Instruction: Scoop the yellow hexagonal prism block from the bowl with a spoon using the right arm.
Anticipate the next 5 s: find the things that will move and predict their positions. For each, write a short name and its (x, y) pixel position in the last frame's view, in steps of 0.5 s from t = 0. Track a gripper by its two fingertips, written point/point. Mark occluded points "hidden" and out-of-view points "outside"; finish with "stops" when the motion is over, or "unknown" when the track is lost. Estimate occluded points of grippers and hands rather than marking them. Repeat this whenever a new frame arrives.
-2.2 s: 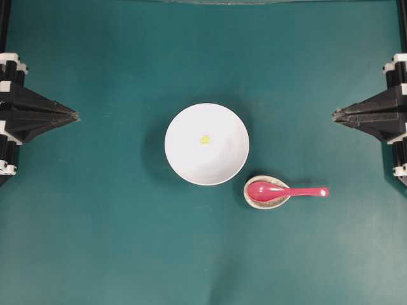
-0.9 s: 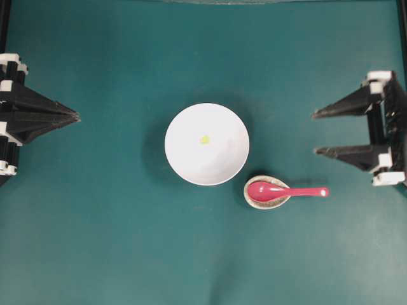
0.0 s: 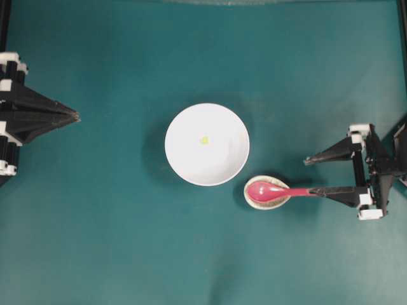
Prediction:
red soup spoon: (284, 191) (284, 191) (284, 191) (284, 191) (284, 191) (284, 191) (283, 191) (283, 190) (282, 180) (278, 166) (268, 155)
right gripper: (305, 161)/(308, 191) (296, 175)/(298, 203) (293, 178)/(293, 205) (293, 178)/(293, 204) (293, 182)/(293, 201) (292, 185)/(292, 198) (292, 186)/(292, 198) (293, 184)/(294, 197) (292, 175)/(293, 187) (289, 161)/(290, 172) (282, 148)/(282, 159)

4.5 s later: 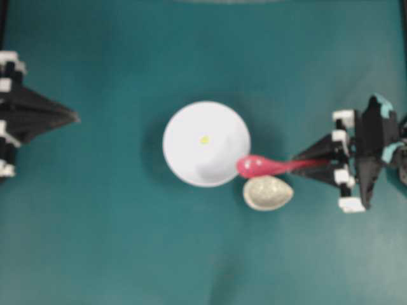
red soup spoon: (278, 165) (268, 154) (258, 143) (248, 138) (237, 136) (235, 135) (233, 136) (228, 138) (222, 142) (215, 142) (210, 140)
yellow hexagonal prism block: (205, 140) (205, 140) (205, 140) (205, 140) (205, 140) (206, 140) (206, 140) (202, 142) (197, 145) (190, 143) (185, 141)
right gripper: (289, 160)/(290, 172) (281, 147)/(282, 159) (273, 135)/(274, 146) (262, 128)/(263, 139) (249, 126)/(249, 136) (245, 126)/(245, 135) (243, 127)/(243, 136) (238, 130)/(238, 139) (233, 134)/(232, 142) (226, 134)/(225, 142) (221, 132)/(220, 141)

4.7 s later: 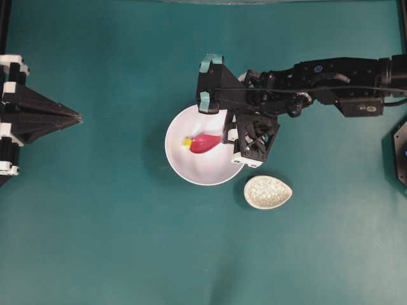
red soup spoon: (212, 142) (209, 140) (205, 137) (204, 137) (205, 140) (208, 142) (209, 141) (209, 141) (210, 139) (216, 129) (221, 121)
yellow hexagonal prism block: (187, 142) (184, 140) (180, 139) (179, 138) (182, 140) (186, 142) (187, 141) (188, 141) (188, 138) (191, 129) (196, 122)
right gripper: (223, 133)/(223, 142) (219, 132)/(219, 140) (216, 130)/(215, 139) (215, 130)/(214, 139) (218, 132)/(217, 142) (223, 135)/(221, 146) (223, 135)/(222, 146) (224, 135)/(223, 146) (225, 132)/(224, 143) (232, 122)/(231, 133) (238, 113)/(236, 126)

